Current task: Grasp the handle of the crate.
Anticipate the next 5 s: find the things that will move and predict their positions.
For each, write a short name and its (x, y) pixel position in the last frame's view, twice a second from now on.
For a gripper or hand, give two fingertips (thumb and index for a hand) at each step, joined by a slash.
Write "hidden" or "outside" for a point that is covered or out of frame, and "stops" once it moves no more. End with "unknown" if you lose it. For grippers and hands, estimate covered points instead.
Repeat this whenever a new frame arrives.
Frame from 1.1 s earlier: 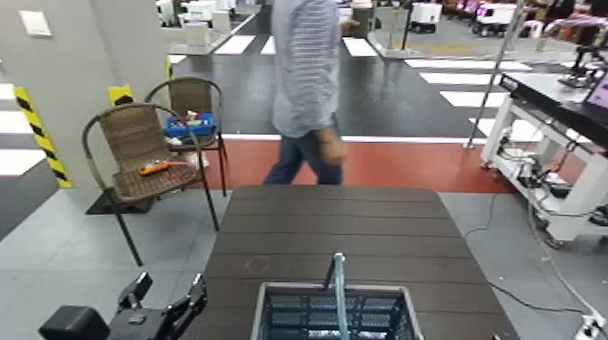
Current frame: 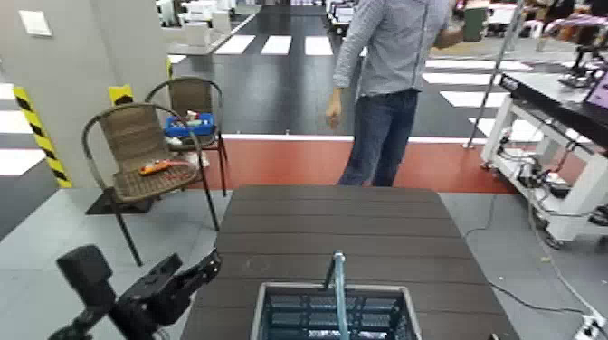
blue-gray plastic crate with handle: (335, 316) (335, 316) (335, 316) (335, 316) (335, 316) (335, 316) (333, 312) (331, 309) (323, 312) (318, 327) (327, 331)
human hand on the left: (338, 122)/(333, 128) (350, 101)/(347, 107) (345, 90)/(343, 95) (347, 87)/(344, 93) (324, 91)/(321, 96) (305, 93)/(304, 99) (279, 99)/(278, 104) (252, 104)/(253, 110) (235, 109)/(236, 116) (245, 126)/(243, 133) (244, 139)/(239, 146)
human hand on the right: (463, 28)/(475, 28) (442, 19)/(443, 19) (402, 8)/(390, 11) (365, 9)/(353, 10) (347, 17)/(333, 19) (326, 21)/(313, 24) (320, 37)/(308, 42) (314, 52)/(303, 59) (325, 63)/(314, 70) (341, 58)/(343, 64) (335, 54)/(353, 60)
robot's left gripper: (178, 262)/(215, 257) (214, 266)/(236, 251) (257, 290)/(268, 266) (285, 305)/(295, 276) (313, 313)/(324, 284) (333, 315)/(344, 286) (353, 304)/(358, 294) (355, 298)/(356, 295) (339, 303)/(340, 301) (339, 317)/(340, 314) (346, 319)/(346, 315)
robot's right gripper: outside outside outside outside outside/(485, 338) outside/(483, 338) outside/(482, 338) outside/(483, 338) stops

